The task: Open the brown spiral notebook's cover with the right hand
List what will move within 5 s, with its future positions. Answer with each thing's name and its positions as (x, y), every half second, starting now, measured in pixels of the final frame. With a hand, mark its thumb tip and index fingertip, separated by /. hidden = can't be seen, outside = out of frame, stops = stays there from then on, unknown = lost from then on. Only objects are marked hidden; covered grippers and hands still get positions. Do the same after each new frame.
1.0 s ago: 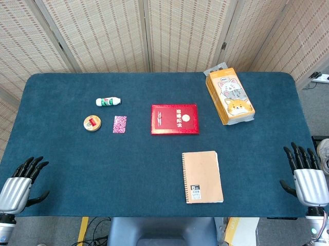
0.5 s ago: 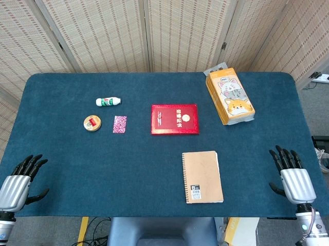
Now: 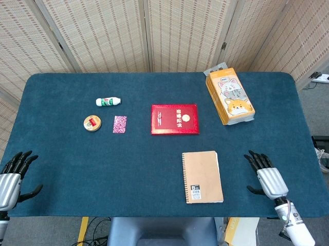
brown spiral notebook: (203, 177) (203, 177) (203, 177) (203, 177) (203, 177) (202, 176) (200, 176) (196, 176) (185, 178) stops
left robot hand: (43, 185)/(38, 156) (39, 183)/(33, 154) (37, 182)/(31, 153) (35, 181)/(29, 153) (32, 180)/(24, 152) (4, 175)/(0, 149) outside outside outside outside (22, 181)/(12, 153)
right robot hand: (247, 186)/(244, 155) (230, 184)/(226, 156) (225, 184)/(220, 156) (222, 181)/(217, 154) (219, 180)/(214, 153) (215, 179)/(207, 150) (199, 175)/(185, 146) (180, 176)/(167, 148) (166, 173)/(154, 149) (179, 172)/(168, 146) (236, 167)/(232, 137)

